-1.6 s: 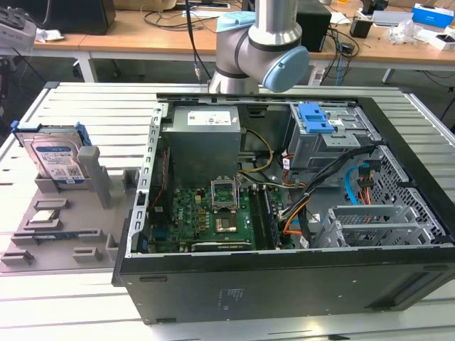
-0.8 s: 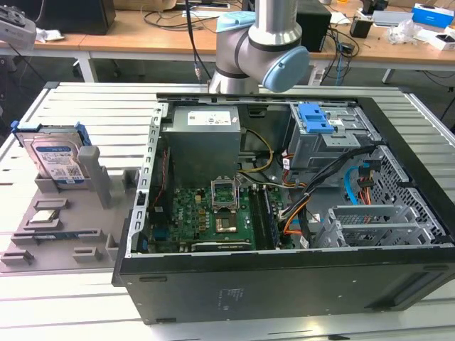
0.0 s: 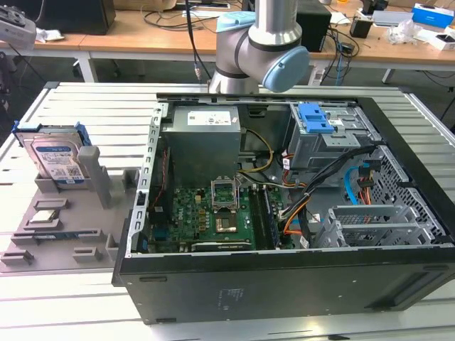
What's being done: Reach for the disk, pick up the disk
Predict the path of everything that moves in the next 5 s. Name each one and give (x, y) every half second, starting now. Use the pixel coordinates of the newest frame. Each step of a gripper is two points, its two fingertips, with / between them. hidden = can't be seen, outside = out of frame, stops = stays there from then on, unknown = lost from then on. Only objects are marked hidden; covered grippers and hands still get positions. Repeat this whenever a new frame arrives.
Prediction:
black robot gripper: (0, 131)/(8, 122) (2, 130)/(11, 120) (5, 129)/(15, 119) (7, 128)/(17, 117) (8, 128)/(19, 117) (10, 130)/(21, 119) (12, 132)/(23, 120) (14, 134)/(25, 122) (16, 136)/(27, 124) stops

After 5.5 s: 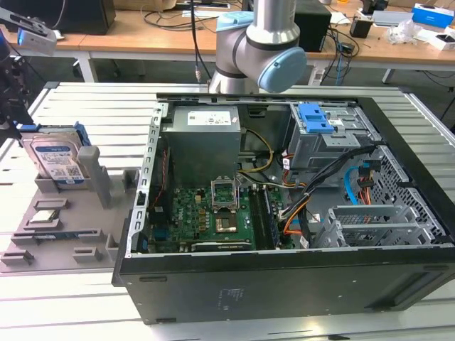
black robot gripper: (18, 139)/(30, 126) (21, 138)/(32, 126) (24, 137)/(35, 125) (26, 137)/(37, 125) (29, 136)/(40, 124) (33, 141)/(42, 128) (37, 146)/(45, 133) (41, 151)/(48, 139) (43, 153)/(48, 140) stops

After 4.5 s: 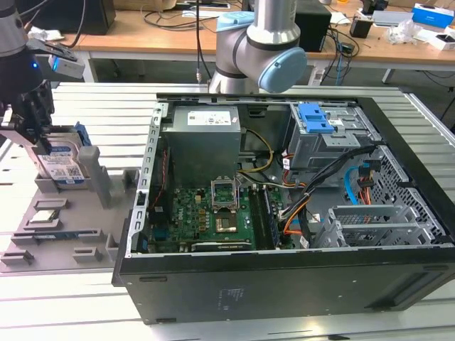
hard disk in blue caddy: (58, 156) (58, 156) (58, 156) (58, 156) (58, 156) (58, 155) (57, 153) (57, 151) (56, 148) (54, 144) (53, 141)
black robot gripper: (44, 155)/(48, 142) (44, 155)/(48, 143) (44, 155)/(48, 143) (44, 155)/(48, 143) (44, 154)/(48, 143) (43, 153)/(48, 141) (42, 151)/(47, 140) (41, 149)/(46, 138) (40, 145)/(44, 134) (38, 141)/(42, 130) (36, 137)/(40, 126)

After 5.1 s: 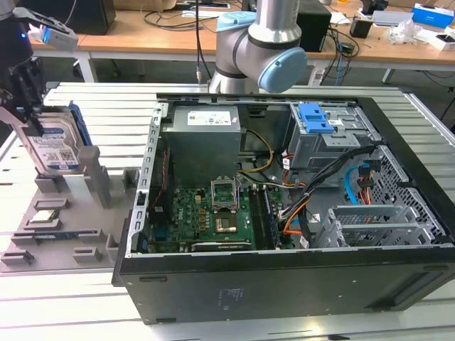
hard disk in blue caddy: (53, 140) (51, 136) (50, 132) (48, 126) (46, 121) (45, 118) (43, 111) (40, 104) (37, 96) (35, 91) (34, 87)
black robot gripper: (36, 136)/(40, 125) (33, 132)/(38, 121) (31, 128)/(36, 116) (28, 121)/(33, 110) (25, 116)/(30, 105) (22, 112)/(28, 101) (18, 104)/(24, 93) (14, 96)/(20, 85) (9, 88)/(16, 77) (6, 82)/(13, 71) (4, 79)/(11, 67)

